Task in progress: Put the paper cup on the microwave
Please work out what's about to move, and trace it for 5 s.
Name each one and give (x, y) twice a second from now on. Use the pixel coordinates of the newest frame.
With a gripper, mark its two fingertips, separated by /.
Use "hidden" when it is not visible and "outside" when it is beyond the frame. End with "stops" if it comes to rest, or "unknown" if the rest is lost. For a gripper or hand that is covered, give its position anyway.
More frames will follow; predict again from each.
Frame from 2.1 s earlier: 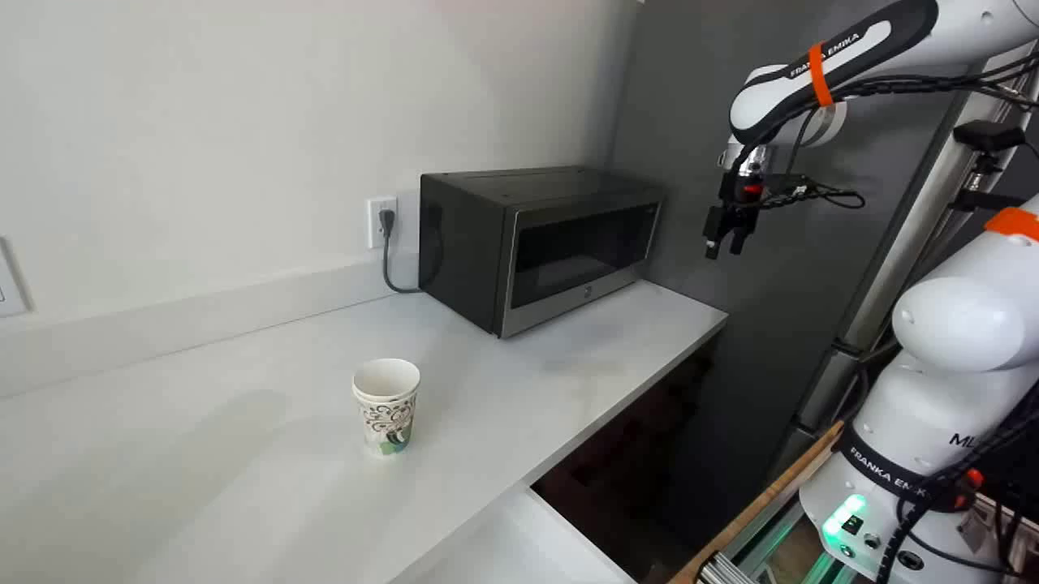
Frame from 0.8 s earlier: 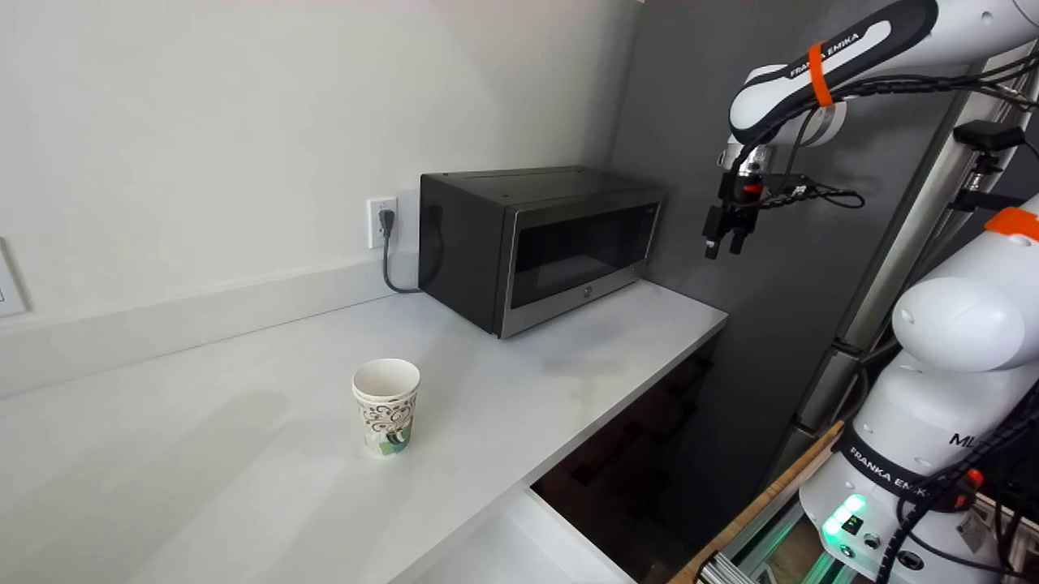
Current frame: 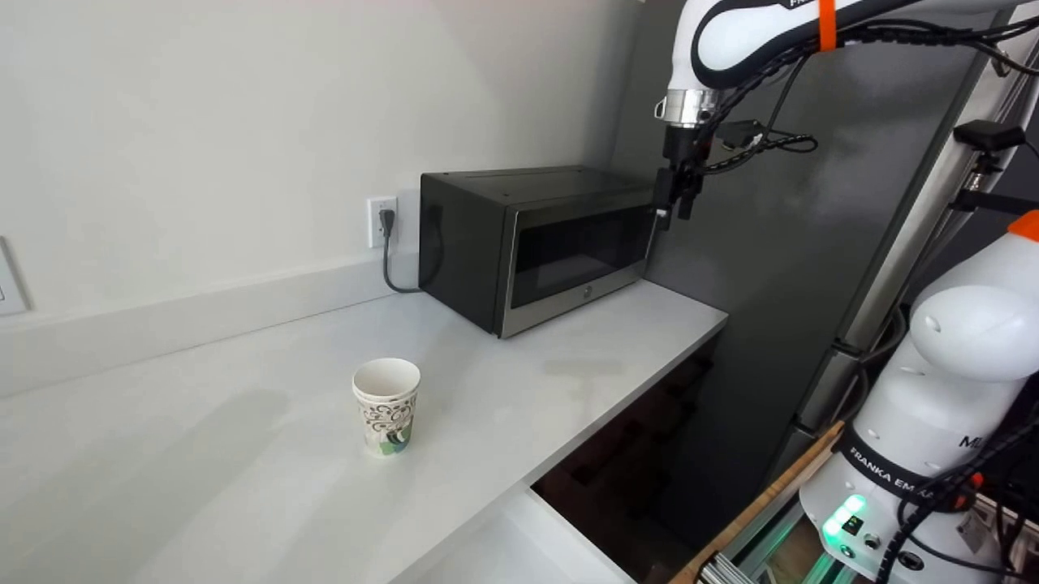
gripper: (683, 219)/(664, 230) (679, 215)/(661, 227) (615, 150)/(604, 172) (492, 125)/(488, 148) (447, 133)/(450, 156) (445, 199)/(454, 217) (436, 261)/(436, 280) (431, 265)/(425, 282) (417, 304)/(405, 322) (419, 331)/(410, 351) (412, 340)/(402, 360)

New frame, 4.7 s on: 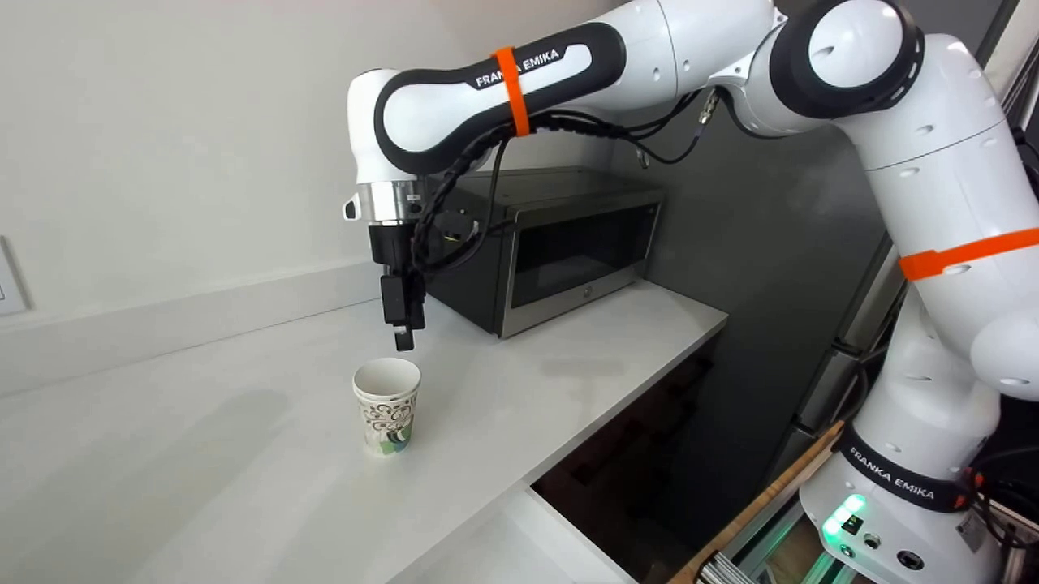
patterned paper cup: (386, 407) (386, 407) (386, 410) (399, 367) (419, 294) (444, 254) (520, 189) (574, 152) (599, 122) (604, 100) (581, 106)
gripper: (418, 328)/(408, 349) (407, 354)/(399, 372) (401, 372)/(399, 376) (397, 352)/(397, 353) (439, 270)/(438, 271) (469, 249)/(468, 250) (541, 164)/(539, 164) (609, 137)/(608, 137) (634, 99)/(632, 99) (627, 70)/(625, 69) (614, 71)/(612, 71)

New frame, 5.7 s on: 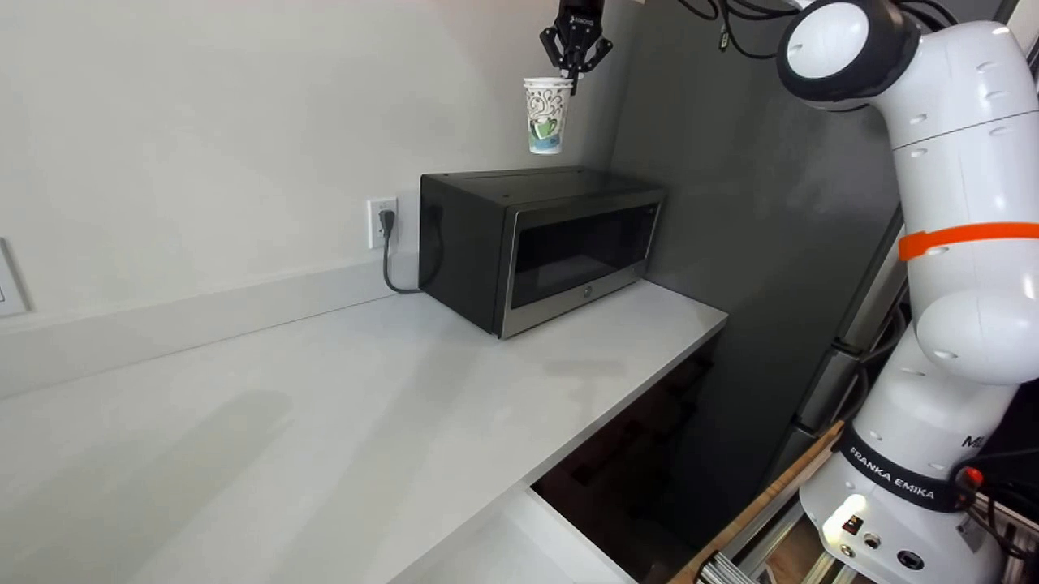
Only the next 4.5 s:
patterned paper cup: (547, 115) (539, 130) (530, 144) (526, 151) (527, 143) (522, 143) (516, 147) (512, 154) stops
gripper: (572, 95)/(570, 95) (572, 96)/(569, 95) (552, 135)/(550, 135) (550, 139)/(547, 139) (551, 129)/(548, 128) (544, 128)/(542, 127) (536, 133)/(534, 133) (532, 139)/(530, 138) (544, 135)/(522, 130) (573, 86)/(535, 71)

